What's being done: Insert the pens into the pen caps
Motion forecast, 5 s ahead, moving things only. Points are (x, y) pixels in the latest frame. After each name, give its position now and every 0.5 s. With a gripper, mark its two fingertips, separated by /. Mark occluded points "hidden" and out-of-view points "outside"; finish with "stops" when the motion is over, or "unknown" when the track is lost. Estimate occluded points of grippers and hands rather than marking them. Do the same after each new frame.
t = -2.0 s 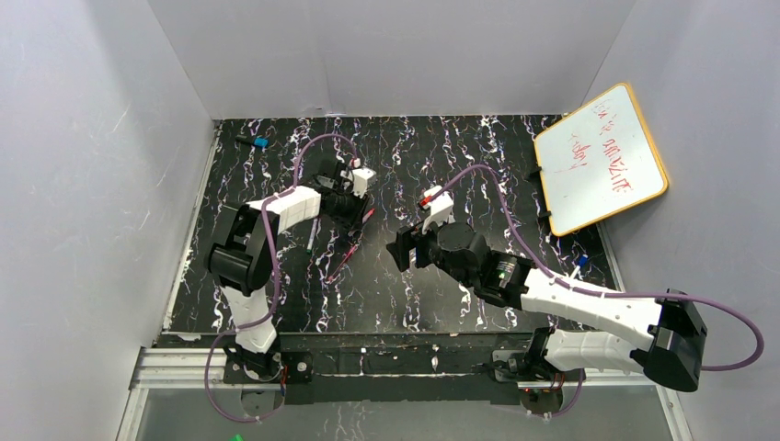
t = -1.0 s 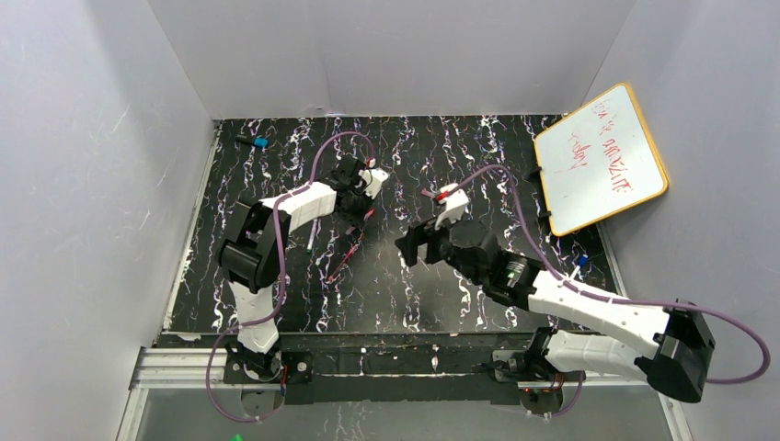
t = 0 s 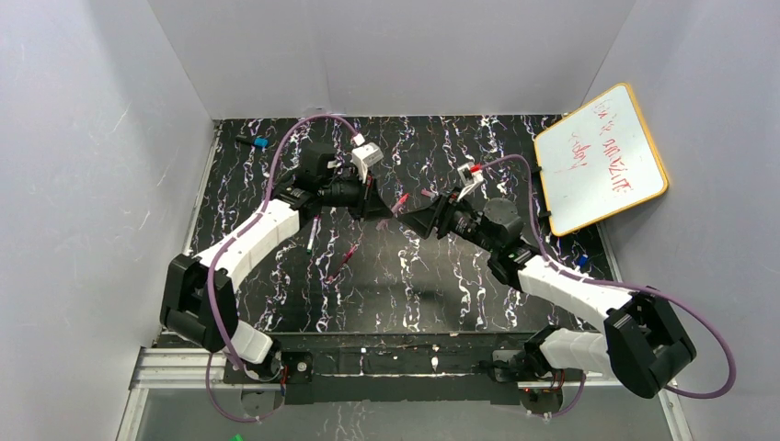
orange-pink highlighter pen: (392, 211) (395, 206) (394, 208) (394, 207) (393, 206) (391, 207) (379, 210) (365, 212) (361, 213) stops
robot's left gripper: (392, 212)/(393, 214) (394, 206)/(395, 208) (394, 211)/(395, 212) (393, 212)/(397, 217) (392, 223)/(395, 227) (395, 221)/(396, 222) (383, 223)/(384, 225) (363, 225)/(365, 226) stops
robot's right gripper: (399, 214)/(411, 209) (397, 207)/(406, 204) (394, 202)/(399, 199) (394, 201)/(394, 201) (393, 200)/(393, 200) (391, 202)/(391, 202) (407, 192)/(424, 189) (436, 164)/(452, 179) (422, 129)/(427, 156) (424, 167)/(424, 188) (438, 171)/(436, 188)

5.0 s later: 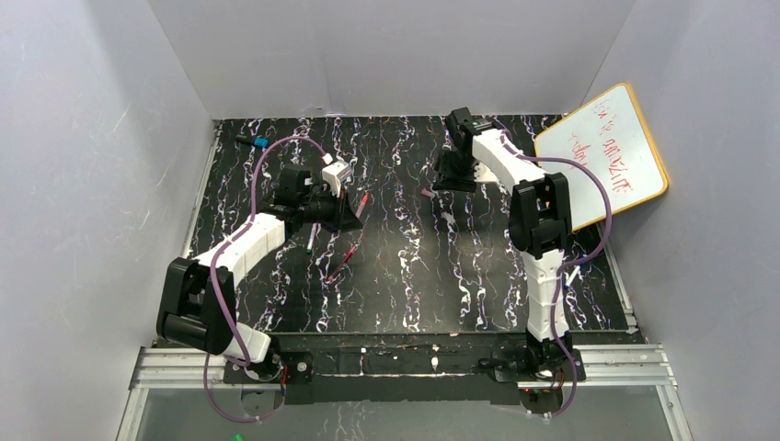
translucent pink pen cap: (428, 192) (428, 192) (428, 192) (427, 195) (432, 189) (420, 146) (392, 166) (377, 188) stops
robot's right gripper: (437, 172)/(435, 189) (435, 183)/(433, 195) (431, 188)/(430, 196) (431, 196)/(431, 198) (437, 189)/(437, 191) (423, 133)/(424, 134) (390, 162)/(391, 162) (379, 182)/(381, 182) stops

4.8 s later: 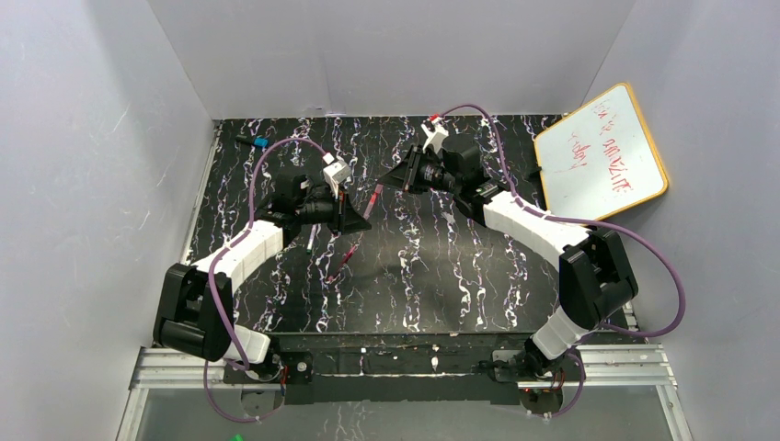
translucent pink pen cap: (378, 189) (377, 191) (374, 198) (369, 205) (369, 205) (370, 202) (370, 202) (370, 202) (370, 201) (367, 202) (364, 204)
robot's right gripper: (380, 180)/(381, 180) (376, 182)/(378, 182) (371, 198)/(373, 198) (370, 198)/(371, 198) (364, 201)/(372, 201) (368, 192)/(374, 193) (369, 194)/(371, 194) (369, 195)/(371, 195) (369, 191)/(371, 191) (361, 197)/(363, 197) (361, 201)/(363, 201)

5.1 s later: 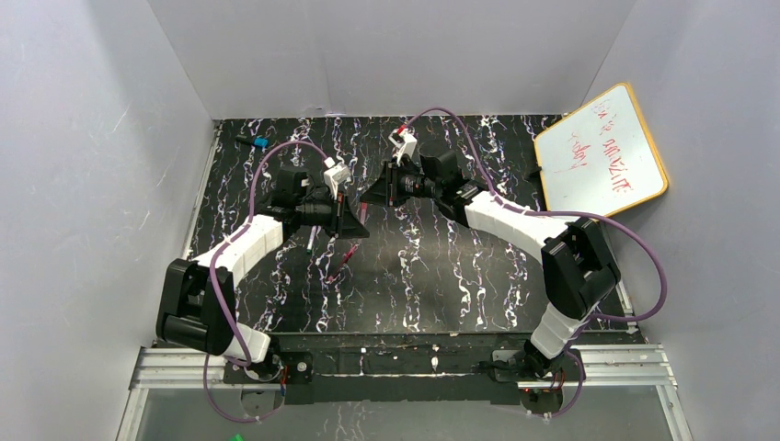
orange-pink highlighter pen: (362, 218) (362, 218) (361, 212) (340, 142) (337, 156) (333, 198) (331, 222) (332, 238) (335, 241) hidden hidden
translucent pink pen cap: (364, 205) (364, 205) (363, 199) (339, 128) (336, 141) (335, 184) (334, 210) (335, 225) (341, 227) hidden hidden
robot's left gripper: (368, 230)/(369, 231) (366, 229)/(367, 230) (365, 219)/(366, 220) (348, 152)/(350, 153) (344, 173)/(346, 174) (336, 225)/(338, 225) (330, 247)/(332, 247) (326, 248)/(332, 248) (325, 240)/(332, 241) (333, 249)/(341, 253) (334, 263)/(342, 266)
robot's right gripper: (361, 201)/(363, 201) (361, 202)/(363, 202) (362, 196)/(363, 196) (372, 274)/(372, 274) (375, 244)/(378, 243) (388, 217)/(394, 215) (399, 217)/(406, 214) (405, 222)/(412, 220) (408, 225)/(414, 223) stops

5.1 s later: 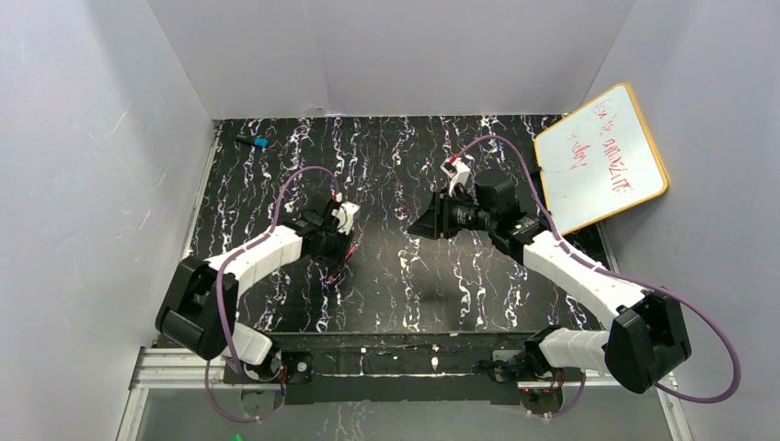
slim magenta pen: (342, 263) (345, 263) (352, 260) (383, 226) (399, 212) (401, 218) (401, 219) (400, 218) stops
robot's left gripper: (335, 263)/(343, 267) (338, 266)/(344, 269) (350, 263)/(352, 264) (388, 221)/(389, 221) (399, 218)/(400, 219) (400, 225)/(401, 226) (401, 225)/(401, 225) (400, 224)/(402, 225) (394, 227)/(409, 237) (401, 230)/(402, 231) (401, 232)/(402, 233)
robot's right gripper: (408, 228)/(414, 226) (410, 226)/(417, 224) (412, 223)/(419, 221) (414, 221)/(420, 220) (412, 207)/(418, 206) (408, 194)/(413, 192) (405, 196)/(410, 194) (401, 190)/(401, 190) (396, 183)/(396, 183) stops

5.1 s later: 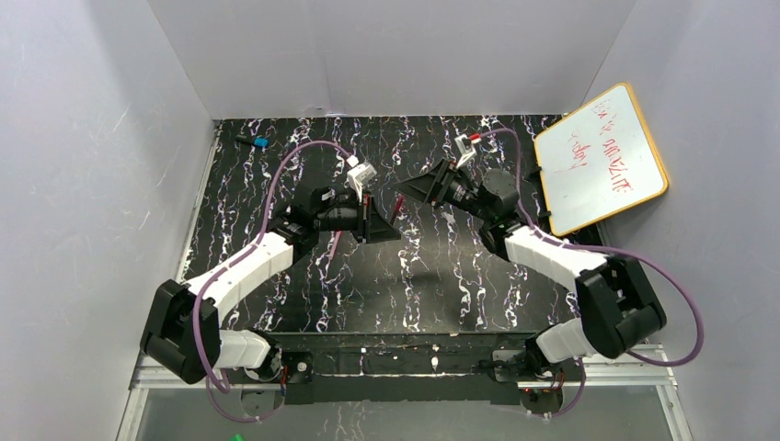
slim magenta pen: (395, 214) (378, 200) (361, 186) (352, 186) (342, 186) (339, 187) (339, 191) (336, 196) (338, 196) (338, 197) (348, 203)
clear pen cap: (448, 218) (448, 218) (448, 218) (448, 218) (448, 218) (448, 218) (448, 218) (448, 218) (447, 212) (447, 211) (446, 189)
robot's left gripper: (400, 234)/(402, 235) (397, 238)/(398, 239) (372, 210)/(372, 210) (355, 202)/(356, 202) (354, 203)/(355, 203) (354, 205)/(355, 205) (354, 208)/(355, 208) (349, 214)/(351, 213) (350, 215)/(351, 215) (350, 214)/(352, 214) (357, 220)/(359, 221)
robot's right gripper: (394, 183)/(402, 184) (445, 174)/(472, 181) (447, 185)/(477, 194) (448, 157)/(461, 188) (447, 197)/(447, 218) (448, 204)/(446, 219) (454, 208)/(451, 224) (456, 210)/(453, 225) (453, 214)/(452, 218) (455, 212)/(454, 215) (459, 187)/(458, 190)

